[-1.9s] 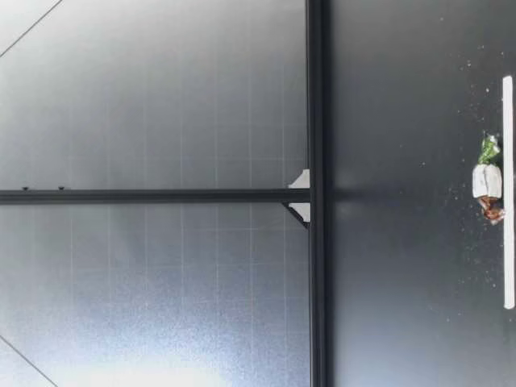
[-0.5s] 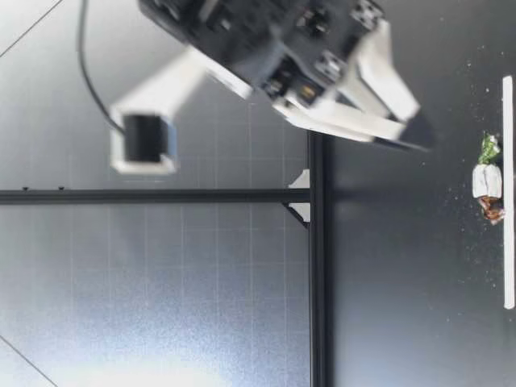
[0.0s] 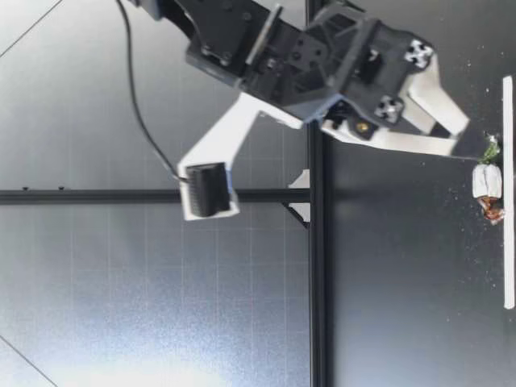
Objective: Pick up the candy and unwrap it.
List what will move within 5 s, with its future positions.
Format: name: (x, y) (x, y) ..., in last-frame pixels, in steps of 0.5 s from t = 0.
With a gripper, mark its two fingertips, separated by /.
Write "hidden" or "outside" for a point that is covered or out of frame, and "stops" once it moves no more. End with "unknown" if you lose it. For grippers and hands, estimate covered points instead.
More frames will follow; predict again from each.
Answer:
candy in green, white and brown wrapper: (488, 180) (481, 187) (474, 194) (403, 203) (246, 219) (197, 208) (177, 202) (188, 210) (183, 214) stops
robot's left gripper: outside outside outside outside outside (177, 283)/(185, 303) (167, 268)/(174, 286) (165, 267)/(171, 284) (175, 269)/(177, 276) (184, 281)/(184, 281) (185, 294)/(185, 294)
robot's right gripper: (460, 151)/(423, 147) (476, 156)/(439, 149) (460, 155)/(457, 155) (392, 161)/(392, 161) (236, 161)/(236, 161) (171, 137)/(171, 137) (180, 140)/(180, 140) (188, 149)/(188, 149) (185, 153)/(185, 153) (189, 150)/(189, 150) (182, 139)/(182, 139)

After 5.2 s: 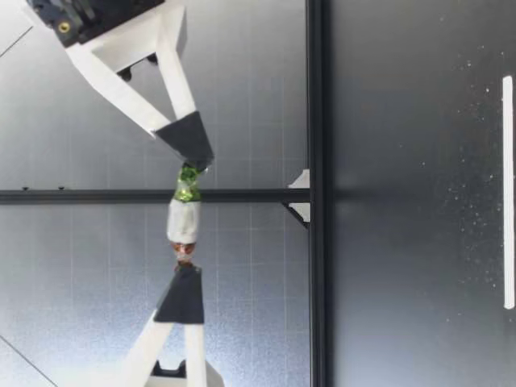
candy in green, white and brown wrapper: (184, 218) (184, 216) (184, 214) (190, 214) (198, 216) (202, 221) (207, 226) (225, 220) (227, 214) (159, 217) (72, 209)
robot's left gripper: (187, 299)/(187, 299) (190, 298)/(190, 298) (197, 281)/(197, 281) (200, 293)/(200, 293) (205, 277)/(205, 277) (196, 301)/(196, 301) (208, 307)/(208, 307) (220, 307)/(220, 307) (206, 285)/(206, 285) (66, 304)/(66, 304) (62, 288)/(62, 288)
robot's right gripper: (188, 135)/(188, 135) (180, 138)/(180, 138) (183, 155)/(183, 155) (174, 138)/(174, 138) (187, 162)/(187, 162) (180, 132)/(180, 132) (188, 125)/(188, 125) (187, 121)/(187, 121) (124, 136)/(137, 143) (25, 166)/(96, 170) outside/(50, 192)

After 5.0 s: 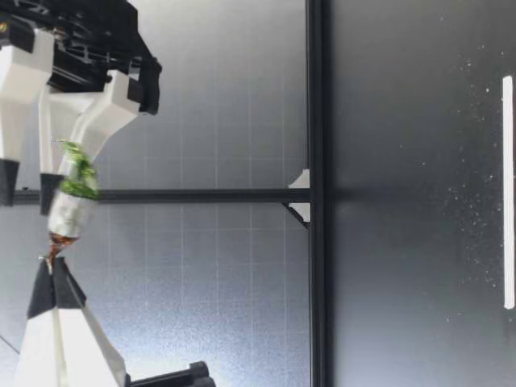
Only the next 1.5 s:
candy in green, white and brown wrapper: (72, 209) (73, 209) (81, 211) (92, 214)
robot's right gripper: outside/(50, 192) outside/(76, 203) outside/(82, 203) (45, 195)/(81, 203)

